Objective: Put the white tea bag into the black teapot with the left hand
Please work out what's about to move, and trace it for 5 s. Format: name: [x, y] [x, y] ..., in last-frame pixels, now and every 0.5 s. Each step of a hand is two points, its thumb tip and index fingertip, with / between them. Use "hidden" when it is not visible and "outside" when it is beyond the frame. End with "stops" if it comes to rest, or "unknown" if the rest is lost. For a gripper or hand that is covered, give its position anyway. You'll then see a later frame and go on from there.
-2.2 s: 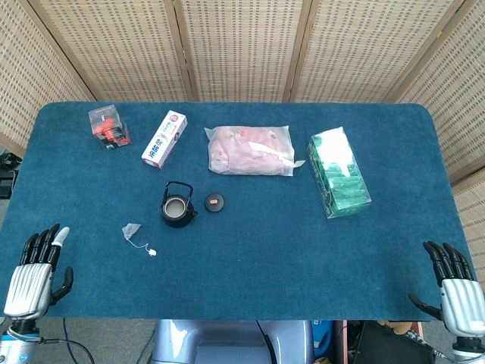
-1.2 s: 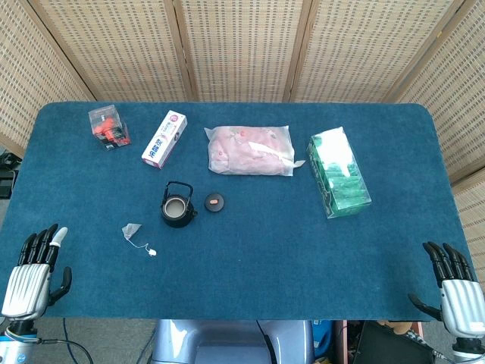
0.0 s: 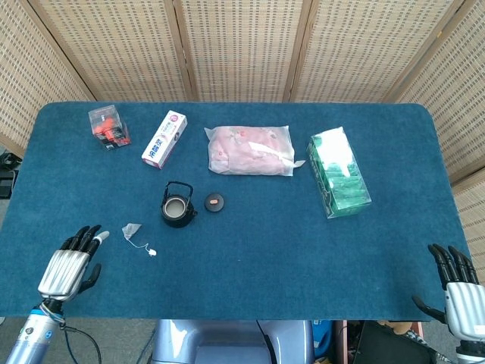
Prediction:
left robot hand: [99, 265]/[108, 233] [117, 259]/[126, 240] [133, 257]/[139, 244] [143, 259]/[147, 246] [148, 258]/[151, 246] [153, 256]/[155, 246] [154, 255]/[155, 249] [154, 254]/[155, 249] [152, 255]/[154, 251] [150, 255]/[152, 252] [149, 246]/[151, 244]
right robot hand: [413, 297]/[429, 245] [414, 297]/[430, 246] [415, 297]/[432, 246] [418, 298]/[435, 247] [420, 299]/[438, 248] [423, 300]/[442, 249] [424, 301]/[444, 250] stops

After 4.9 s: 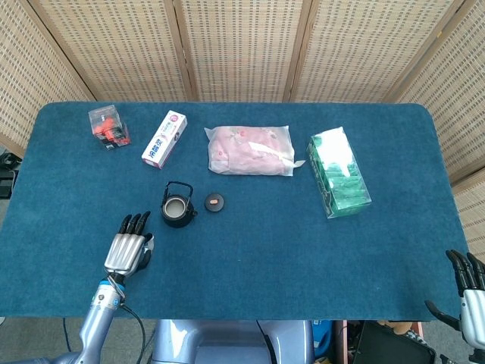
white tea bag: hidden [139, 236] [170, 230] [149, 209] [163, 218] [159, 197] [176, 204] [177, 203] [173, 205] stops
left robot hand: [149, 251]/[151, 249] [149, 234]/[152, 232] [151, 215]/[153, 213] [156, 197]/[158, 195] [159, 192]/[161, 190] [160, 185]/[162, 182] [165, 183]/[167, 181] [164, 187]/[166, 185] [156, 197]/[158, 194] [153, 219]/[154, 216] [154, 237]/[158, 232]

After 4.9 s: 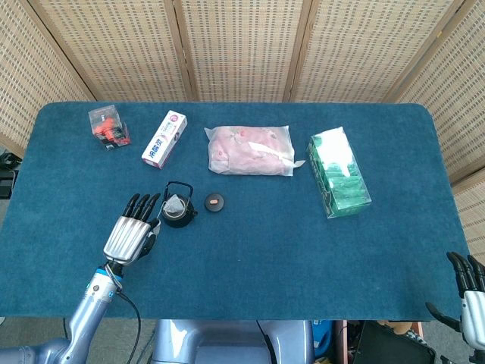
left robot hand: [155, 235]/[157, 232] [151, 240]/[159, 225] [147, 232]/[156, 215] [146, 226]/[158, 207] [155, 223]/[166, 204] [160, 223]/[169, 205] [162, 225]/[171, 206] [163, 224]/[173, 206] [164, 225]/[173, 208] [158, 225]/[168, 207] [143, 224]/[155, 202]

